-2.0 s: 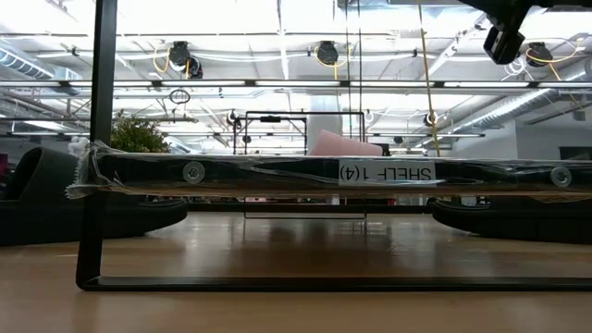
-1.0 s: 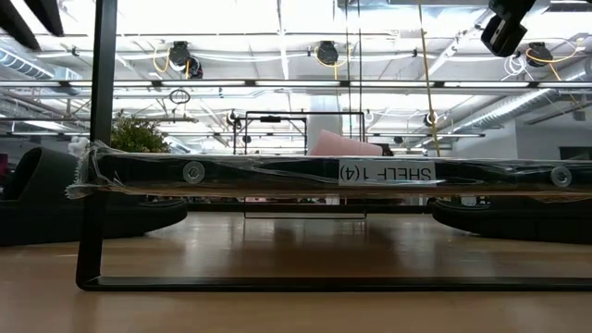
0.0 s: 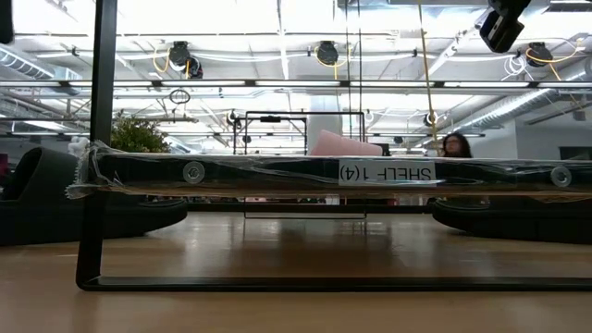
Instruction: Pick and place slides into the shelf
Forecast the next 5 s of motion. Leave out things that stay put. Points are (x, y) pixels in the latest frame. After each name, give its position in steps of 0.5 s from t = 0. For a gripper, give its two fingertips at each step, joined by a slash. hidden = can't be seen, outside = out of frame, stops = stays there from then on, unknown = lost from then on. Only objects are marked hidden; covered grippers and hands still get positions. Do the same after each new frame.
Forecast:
robot's left gripper: outside/(3, 40) (29, 20)/(45, 7) (37, 80)/(52, 70) (38, 105)/(54, 92) (11, 119)/(28, 107) (24, 142)/(41, 133) (45, 148)/(61, 139) (54, 151)/(70, 142) (64, 152)/(80, 144) (85, 152)/(99, 144) (107, 181)/(121, 172)

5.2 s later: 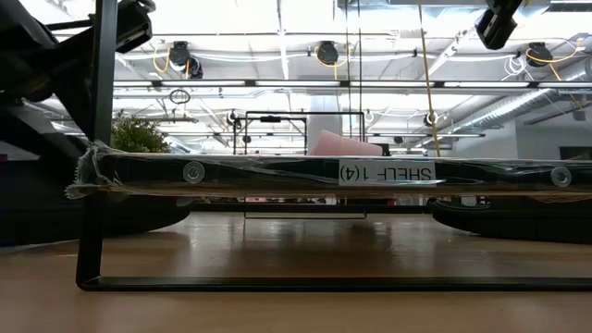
robot's left gripper: (112, 179)/(126, 170) (110, 150)/(123, 141) (70, 115)/(83, 109) (69, 73)/(78, 68) (95, 113)/(102, 106) (106, 126)/(112, 117) (107, 120)/(111, 110) (112, 130)/(116, 121) (119, 123)/(123, 113) (111, 128)/(117, 102) (99, 173)/(105, 152)

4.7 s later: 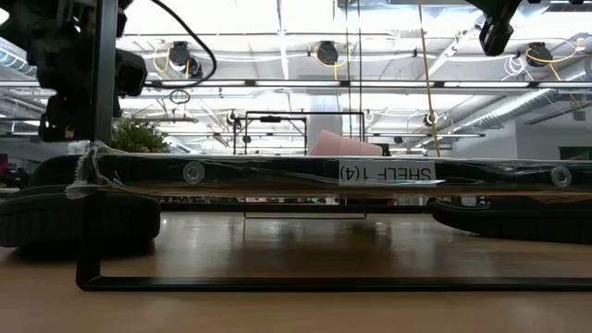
black slide sandal: (80, 203) (83, 207) (86, 211) (90, 214) (95, 216) (96, 202) (92, 166) (110, 109) (161, 21) hidden hidden
robot's left gripper: (110, 141)/(117, 117) (109, 170)/(115, 145) (102, 174)/(106, 148) (94, 170)/(96, 141) (88, 189)/(89, 157) (96, 176)/(96, 158) (84, 131)/(84, 131) (111, 25)/(111, 25) outside outside outside

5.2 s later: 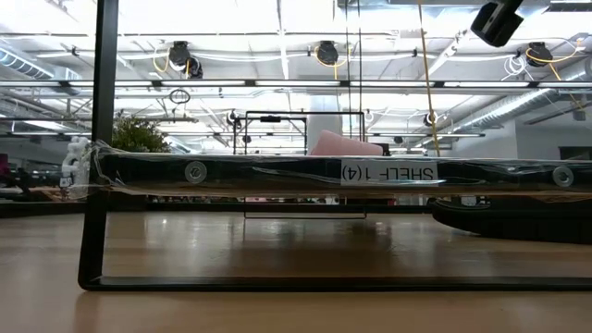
black slide sandal: hidden hidden (361, 2) (345, 35) (349, 49) (379, 48) (391, 62) (385, 63) (379, 65) (375, 68) (366, 70)
robot's right gripper: outside outside outside outside outside/(445, 7) stops

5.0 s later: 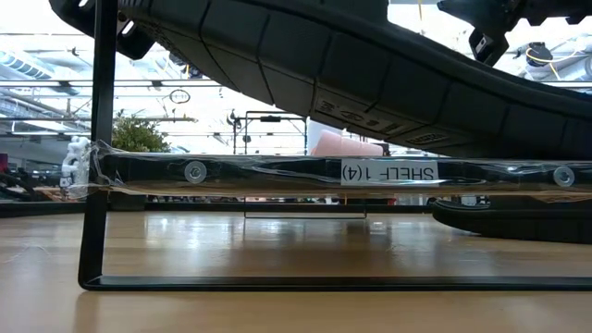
black slide sandal: (366, 70) (364, 71) (354, 89) (350, 103) (352, 102) (350, 104) (350, 105) (351, 104) (349, 104) (347, 105) (344, 106)
robot's left gripper: outside outside (250, 48)/(271, 24) (244, 79)/(265, 57) (239, 75)/(261, 52) (238, 75)/(260, 52) (228, 88)/(251, 66) (236, 80)/(259, 57) (220, 101)/(242, 81) (221, 102)/(244, 82) (225, 106)/(260, 74)

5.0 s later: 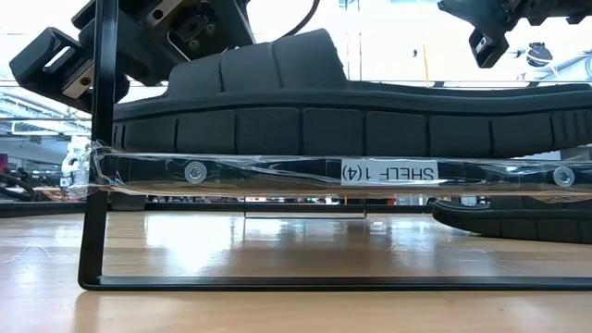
robot's left gripper: (225, 106)/(260, 74) (220, 108)/(290, 44) (199, 74)/(283, 3) (210, 70)/outside (180, 75)/(267, 4) (116, 64)/(198, 10) (67, 47)/(136, 10) (69, 55)/(135, 19) (100, 67)/(155, 31) (109, 79)/(159, 47) (104, 82)/(155, 51)
robot's right gripper: outside/(443, 6) outside/(443, 6) outside/(443, 6) outside/(443, 6) outside/(443, 5) outside/(444, 9) (576, 82)/(555, 110) outside (579, 120)/outside (568, 140)/outside (551, 163)/(578, 184)

